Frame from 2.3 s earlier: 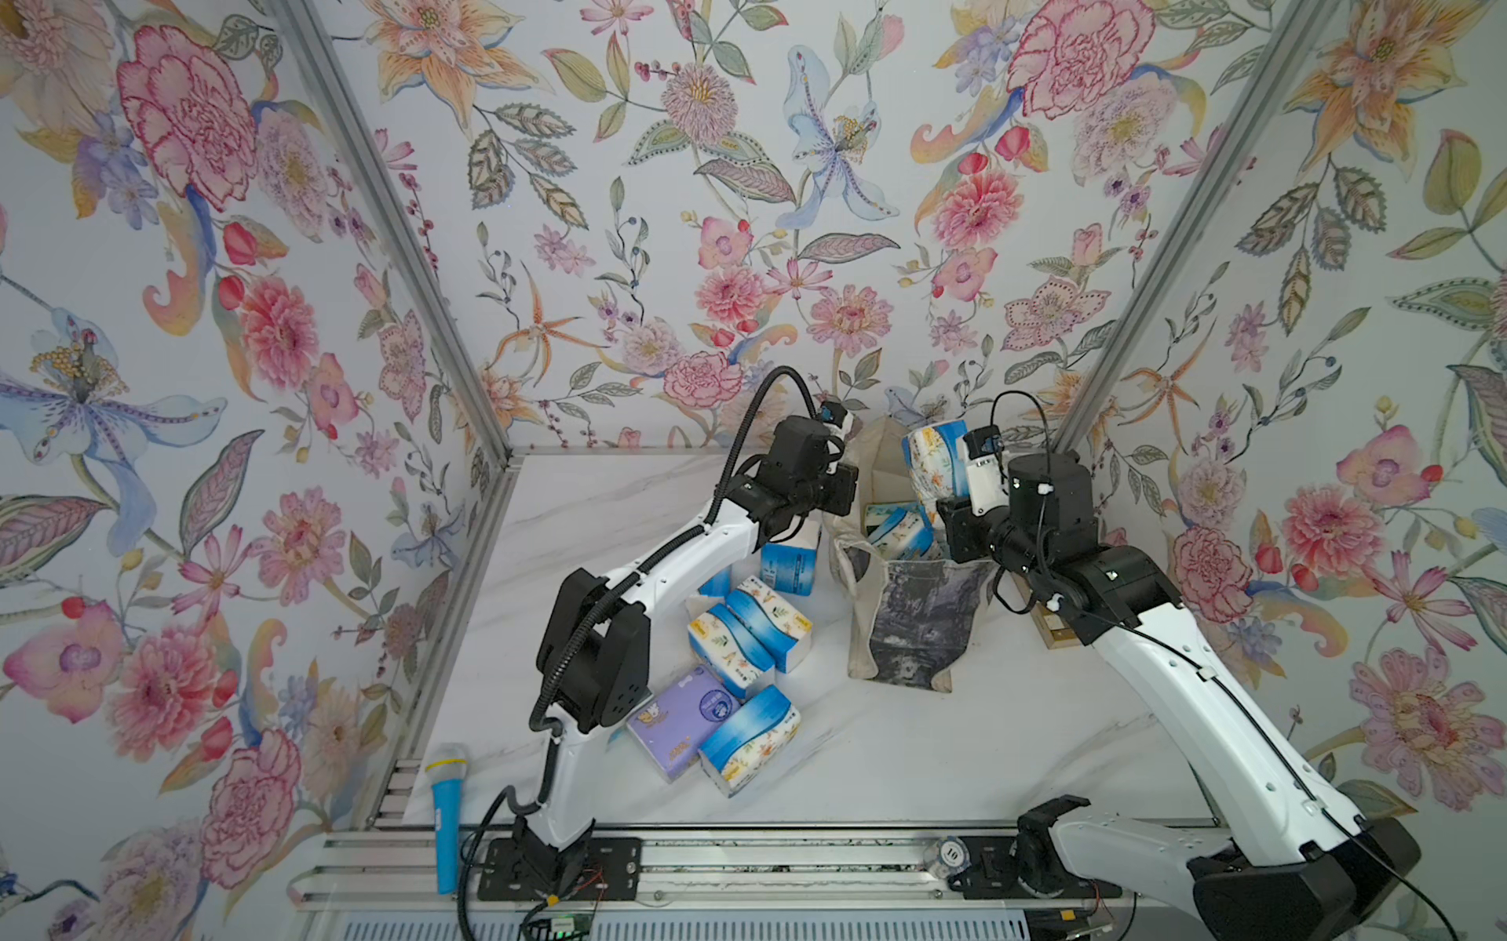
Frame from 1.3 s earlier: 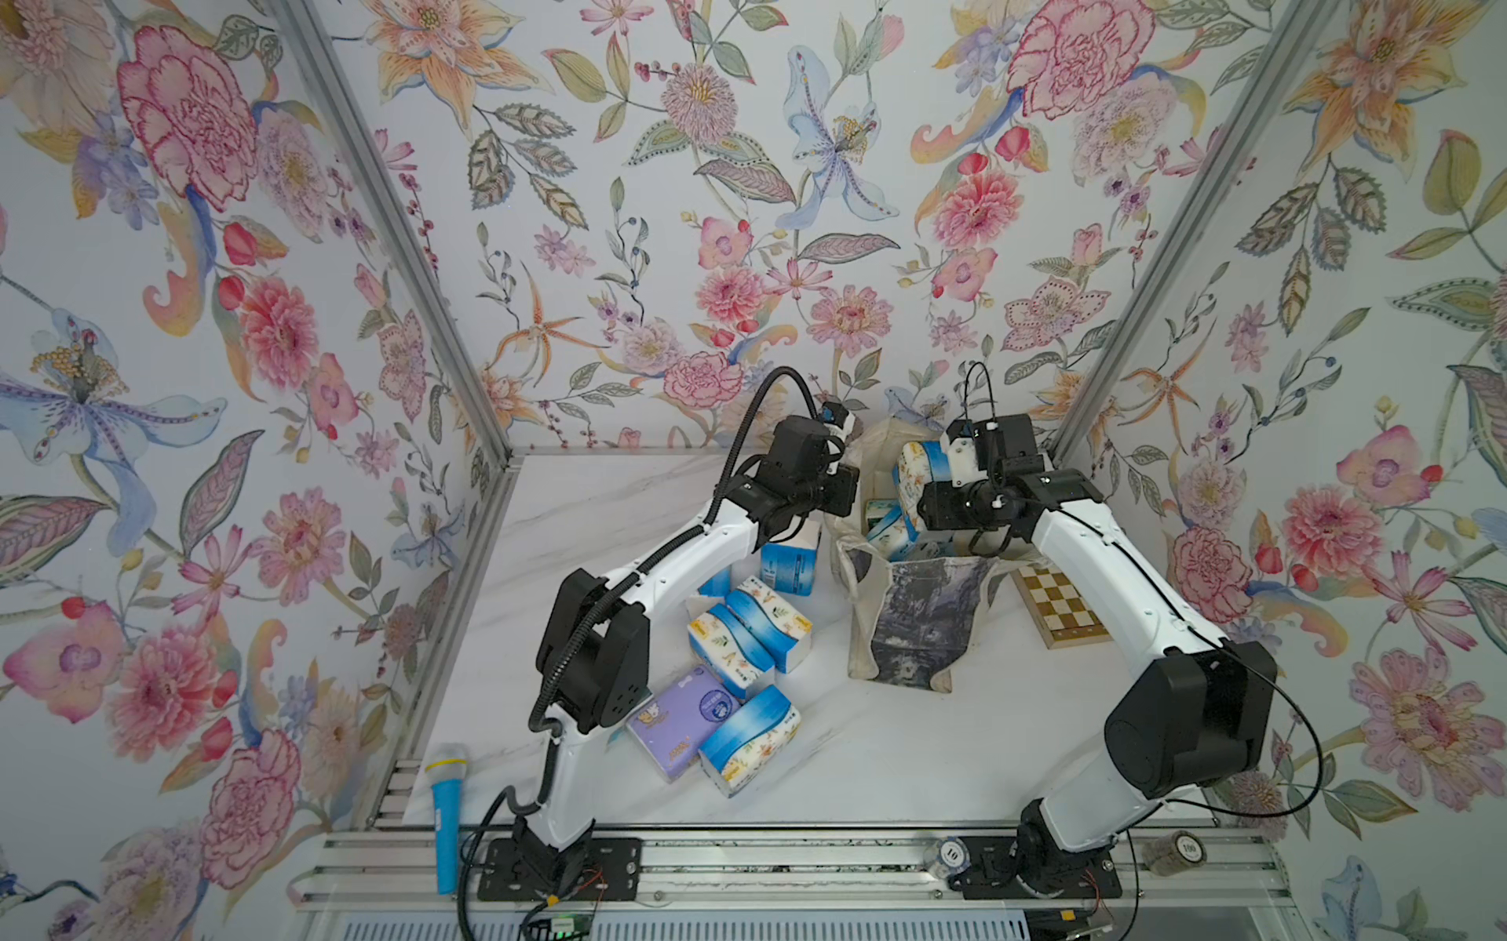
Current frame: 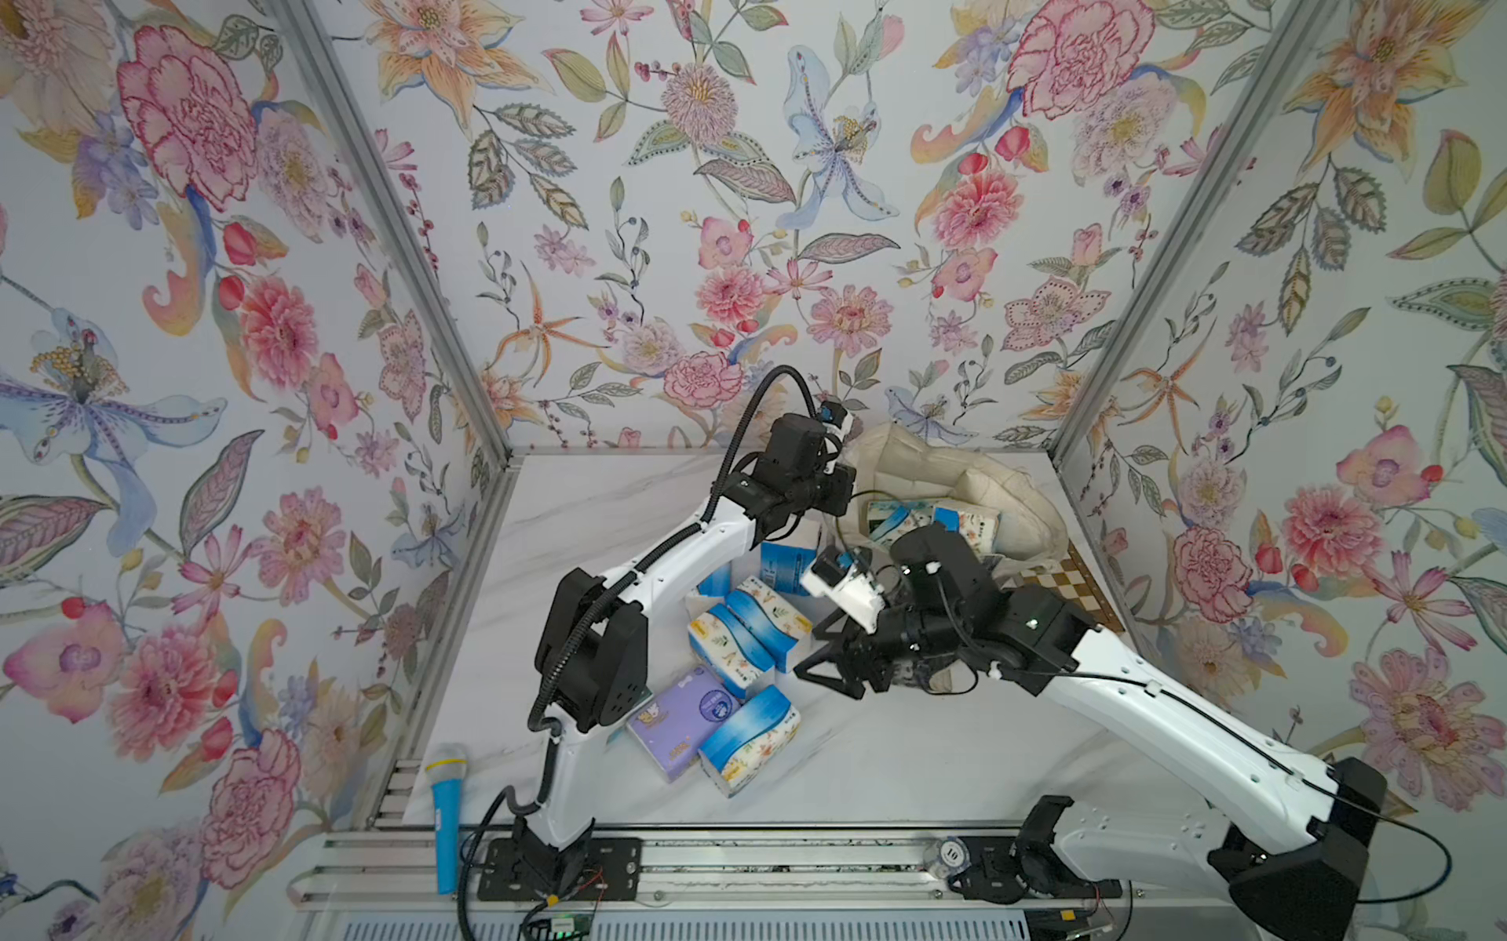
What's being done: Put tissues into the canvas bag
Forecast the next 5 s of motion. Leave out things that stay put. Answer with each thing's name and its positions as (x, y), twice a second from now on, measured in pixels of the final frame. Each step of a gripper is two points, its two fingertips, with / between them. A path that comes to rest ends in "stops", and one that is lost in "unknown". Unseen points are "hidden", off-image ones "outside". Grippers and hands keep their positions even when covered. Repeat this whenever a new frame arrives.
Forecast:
blue and white tissue pack: (749, 739) (750, 733) (752, 728) (753, 722) (751, 722) (751, 722) (746, 722) (746, 720) (769, 717) (794, 713) (796, 717)
left gripper: (855, 492)/(855, 499) (853, 491)/(853, 498) (852, 490)/(852, 497) (850, 489)/(850, 496) (848, 489)/(848, 496) (845, 489)/(845, 496) (831, 494)/(831, 501) stops
right gripper: (796, 673)/(817, 633) (793, 685)/(804, 646) (790, 696)/(790, 659) (787, 708)/(777, 673) (770, 718)/(768, 685) (742, 739)/(744, 701) (728, 732)/(753, 718) (723, 723)/(758, 718) (750, 713)/(784, 714) (774, 704)/(811, 711) (775, 717)/(815, 719)

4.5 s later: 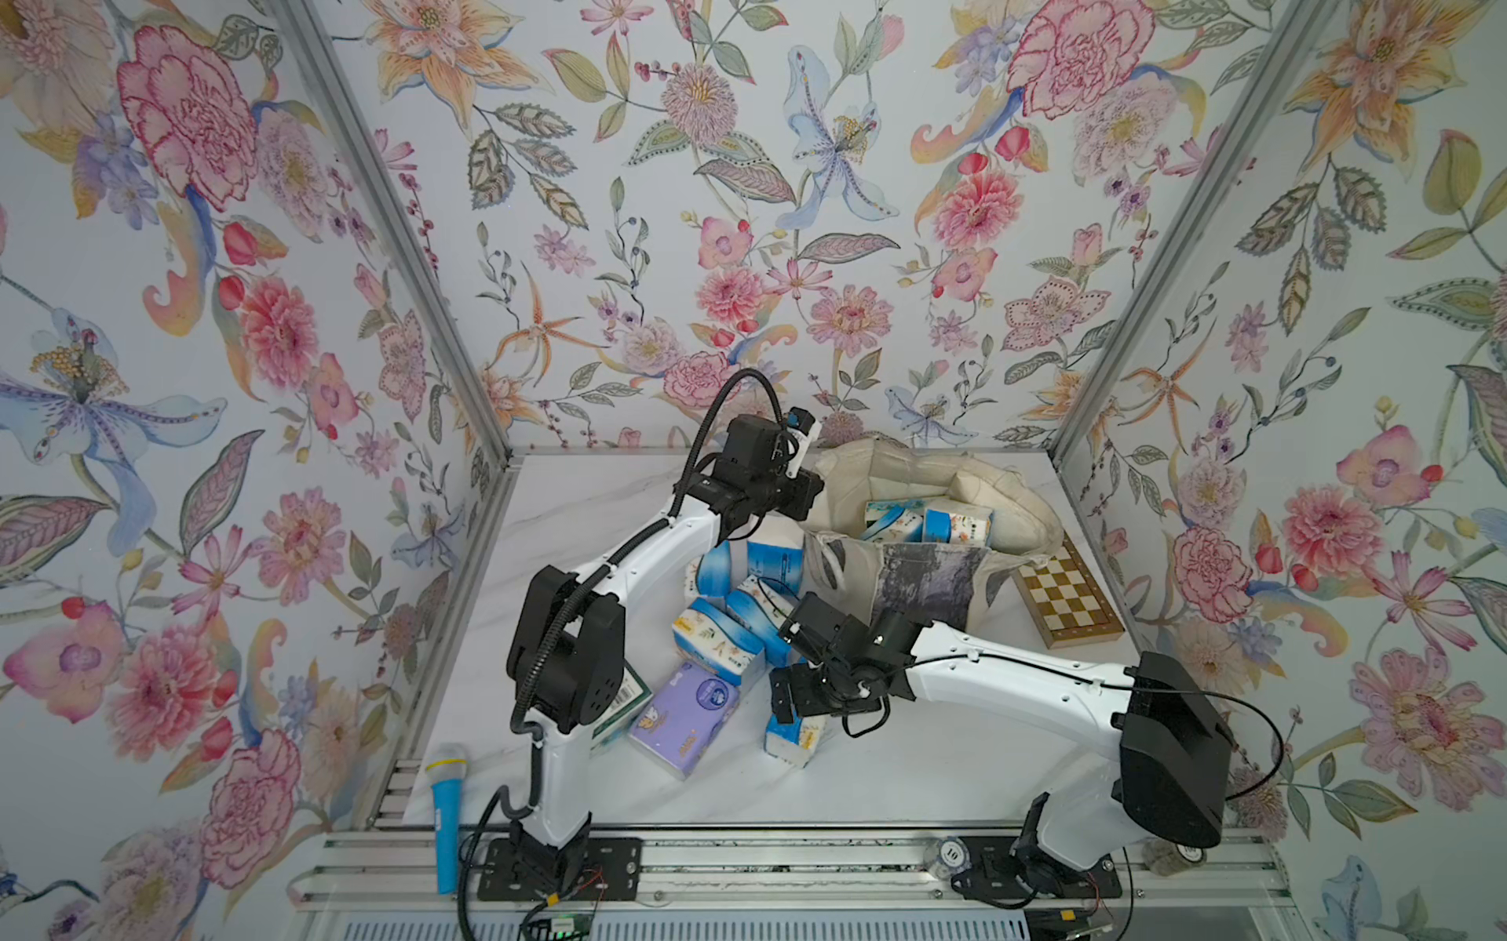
beige canvas bag with dark print: (928, 550) (928, 550) (928, 550) (924, 550) (917, 554) (908, 559) (899, 553) stops
blue and white tissue pack: (947, 529) (947, 529) (947, 529) (941, 526) hidden hidden hidden hidden hidden (909, 522) (909, 522)
blue and white tissue pack: (796, 713) (796, 718) (803, 718) (799, 689) (853, 590) (927, 467) (876, 517) (847, 535) stops
right gripper: (775, 703)/(812, 710) (775, 718)/(815, 720) (782, 722)/(824, 722) (796, 701)/(819, 683) (852, 610)/(872, 590) (920, 495)/(945, 480) (874, 542)/(890, 519) (845, 561)/(862, 537) (849, 537)/(867, 519) (959, 525)/(972, 506) (1001, 538)/(1014, 518)

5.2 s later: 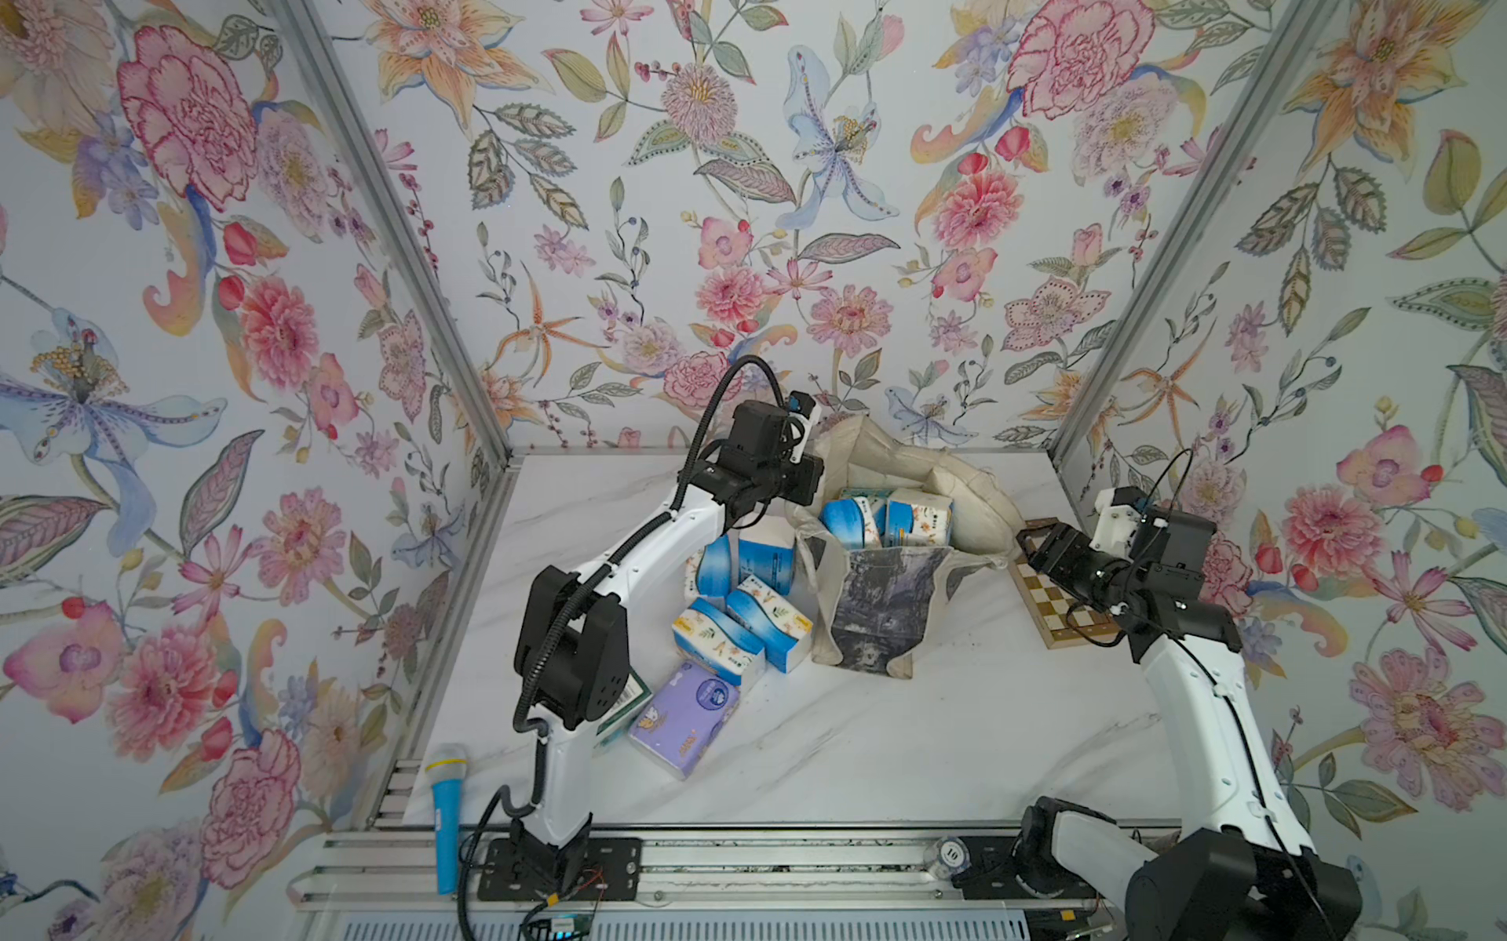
blue and white tissue pack: (713, 569) (713, 569) (713, 569) (713, 569) (713, 569) (713, 569) (713, 569) (713, 569) (712, 556) (734, 437) (863, 471)
left gripper: (824, 480)/(824, 487) (829, 476)/(829, 483) (836, 469)/(841, 481) (834, 456)/(846, 474) (803, 431)/(816, 444) (725, 542)/(755, 546) (706, 568)/(742, 570) (699, 576)/(739, 578) (698, 563)/(728, 565) (720, 441)/(743, 447) (847, 457)/(869, 476)
right gripper: (1017, 543)/(1031, 522) (1000, 545)/(1014, 531) (977, 537)/(986, 529) (957, 528)/(962, 523) stops

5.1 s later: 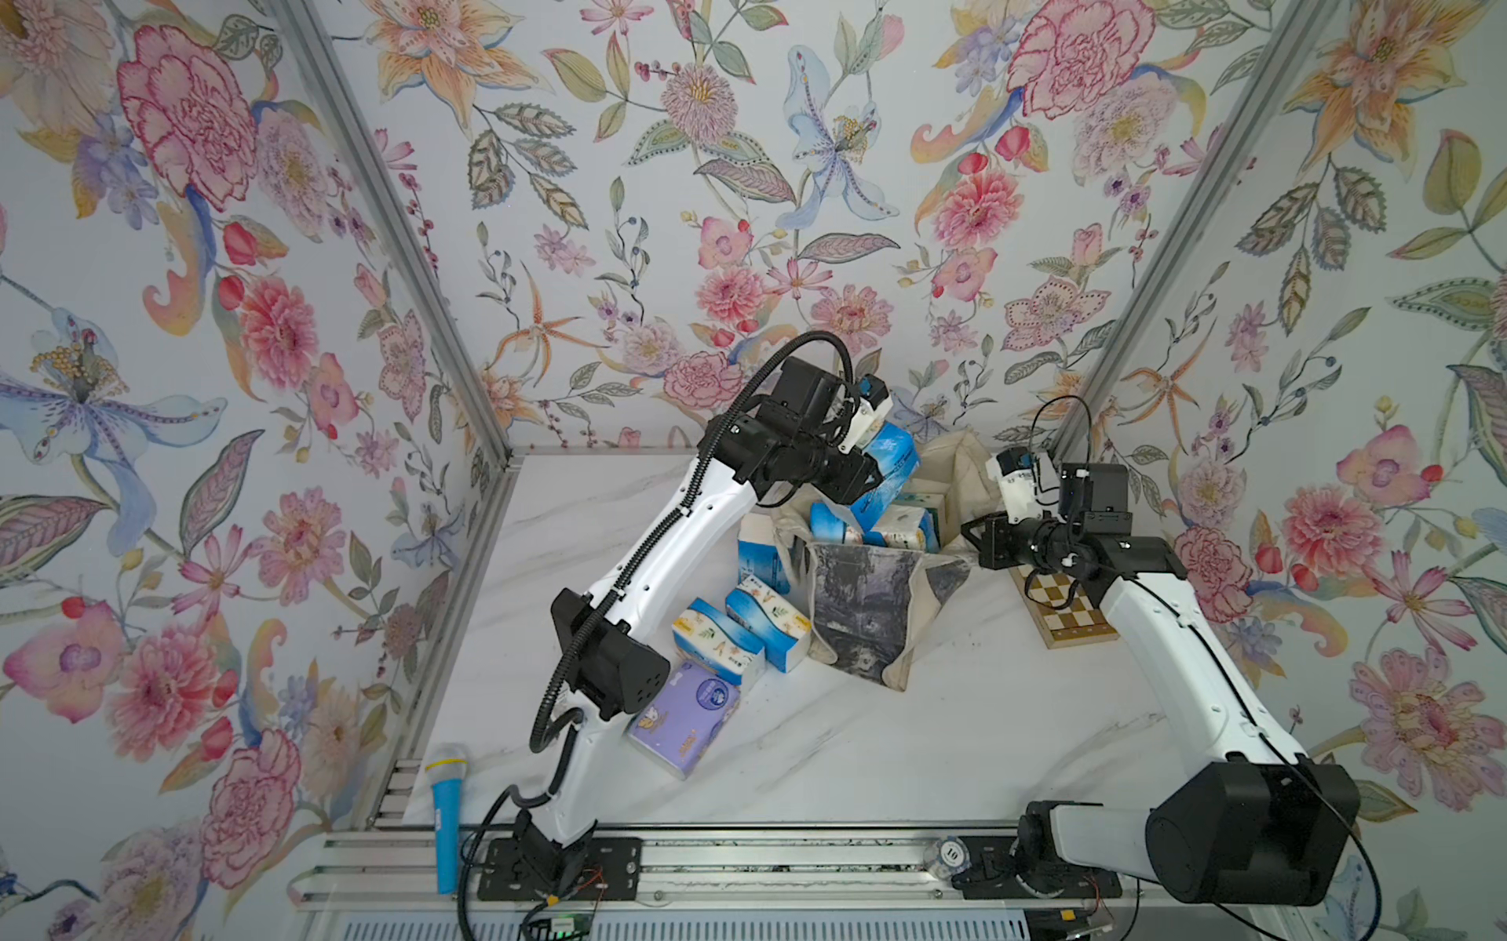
blue and white tissue pack: (881, 475) (914, 485) (928, 487) (924, 486) (920, 485) (907, 489) (898, 490) (894, 488) (887, 488) stops
left gripper: (864, 459)/(885, 480) (897, 470)/(916, 492) (918, 468)/(937, 489) (918, 467)/(939, 489) (918, 466)/(941, 489) (904, 462)/(925, 482) (892, 463)/(911, 479) (893, 472)/(911, 487) (892, 457)/(911, 473) (805, 500)/(830, 510) (719, 596)/(748, 603)
right gripper: (961, 529)/(965, 525) (951, 525)/(956, 520) (956, 525)/(961, 520) (971, 523)/(975, 518) (985, 521)/(990, 516) stops

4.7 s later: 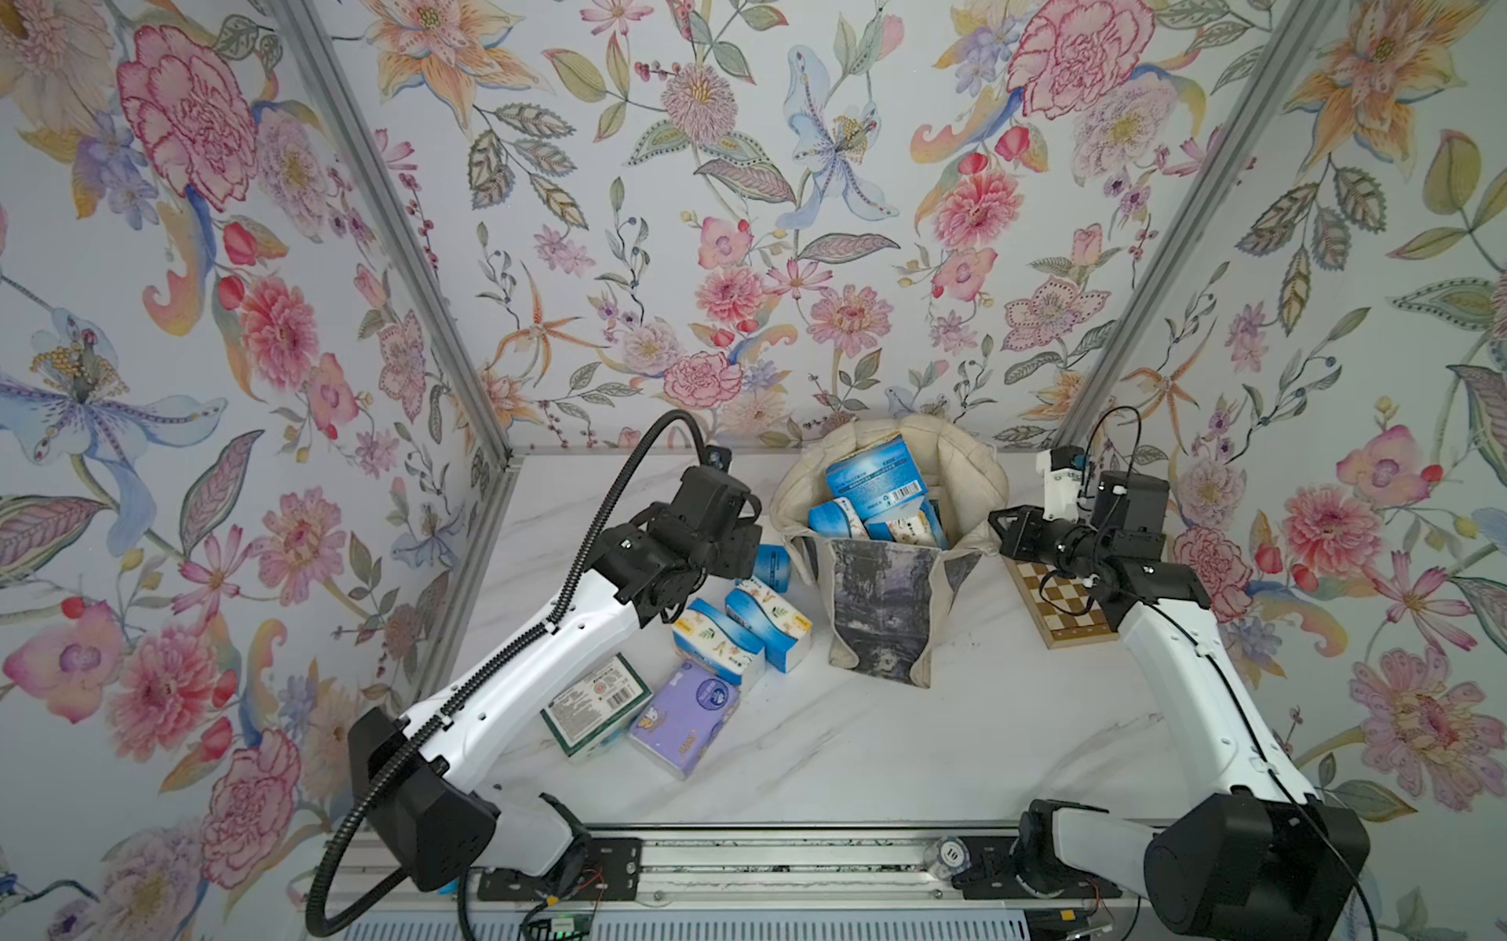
left gripper: (730, 553)/(761, 558) (712, 629)/(740, 638) (719, 634)/(747, 642) (721, 621)/(751, 626) (716, 593)/(749, 595) (707, 583)/(740, 583) (704, 576)/(738, 576) (698, 605)/(741, 605) (695, 623)/(741, 623) (703, 603)/(737, 603) (748, 513)/(780, 517)

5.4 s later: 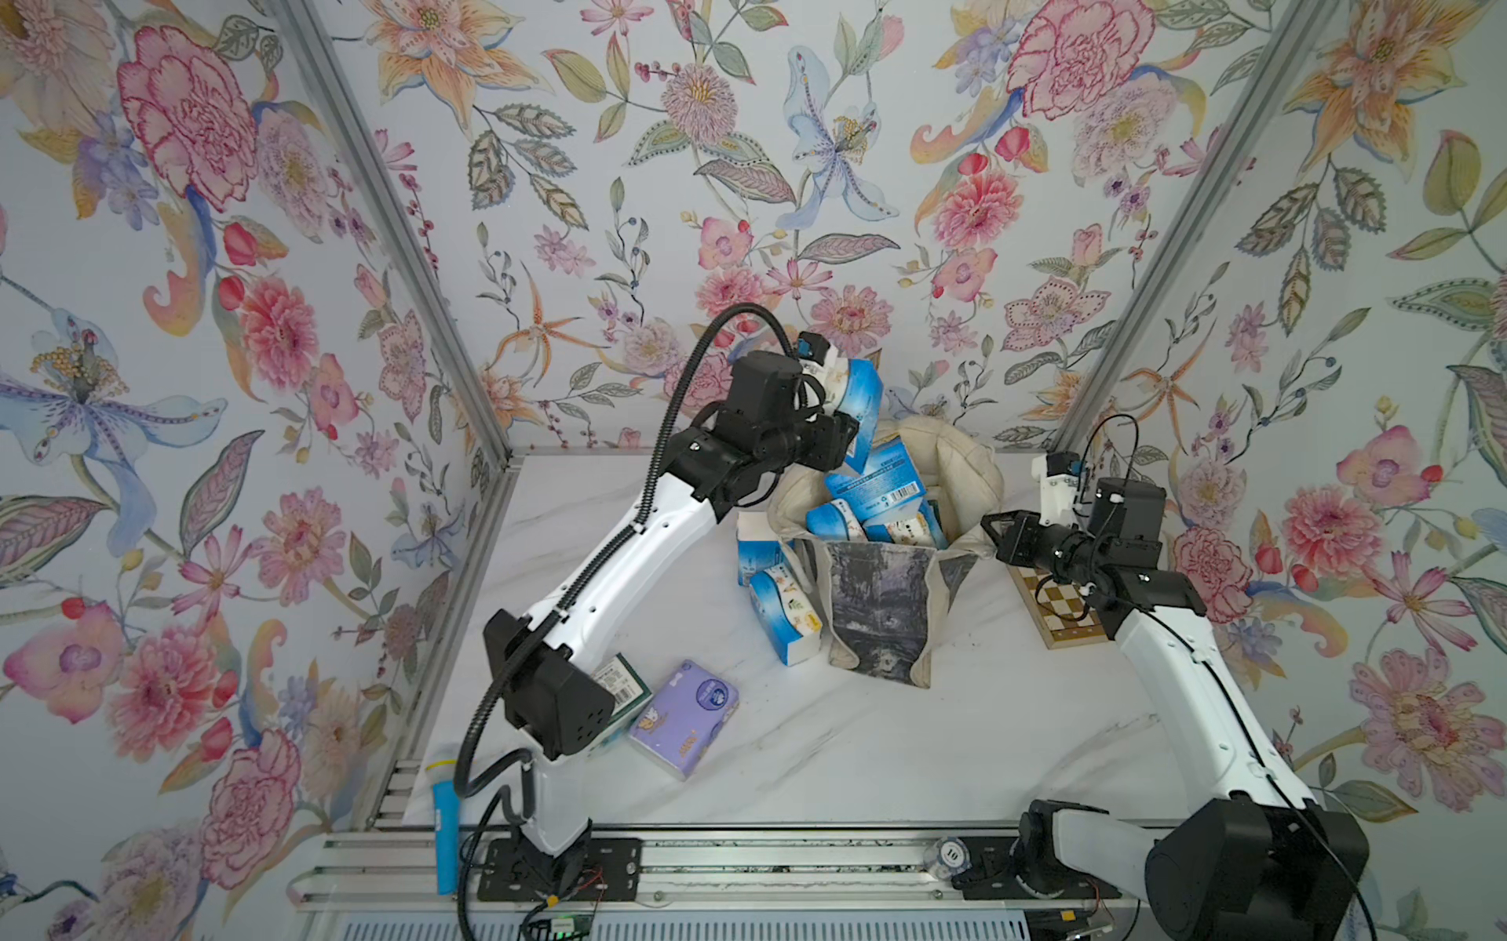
beige canvas bag with dark print: (890, 548) (887, 548) (885, 548) (885, 548) (885, 548) (886, 547) (889, 543) (911, 553) (921, 560) (939, 558) (947, 560)
blue and white tissue pack: (836, 527) (831, 530) (829, 532) (829, 532) (829, 532) (829, 532) (832, 532) (848, 555) (859, 579) (874, 574) (883, 567)
blue and white tissue pack: (878, 487) hidden hidden hidden (874, 487) (873, 486) (870, 482) (864, 506) (864, 527) (885, 527) (892, 527)
blue and white tissue pack: (850, 409) (897, 480) (925, 510) (920, 517) (916, 522) (917, 522) (919, 522) (928, 522) (930, 525) (963, 520) (977, 518)
left gripper: (831, 421)/(859, 433) (878, 485)/(898, 508) (911, 510)/(930, 536) (841, 463)/(861, 480) (785, 436)/(806, 445) (792, 475)/(809, 482) (808, 472)/(815, 479) (878, 414)/(881, 421) (848, 456)/(855, 470) (815, 496)/(826, 510) (815, 532)/(829, 546)
right gripper: (980, 522)/(984, 518) (976, 524)/(981, 519) (972, 522)/(977, 518) (974, 522)/(978, 518) (975, 522)/(980, 518) (975, 520)/(980, 515) (978, 508)/(983, 503) (984, 478)/(989, 473) (994, 492)/(998, 487) (1038, 499)/(1043, 494) (1045, 503)/(1050, 499)

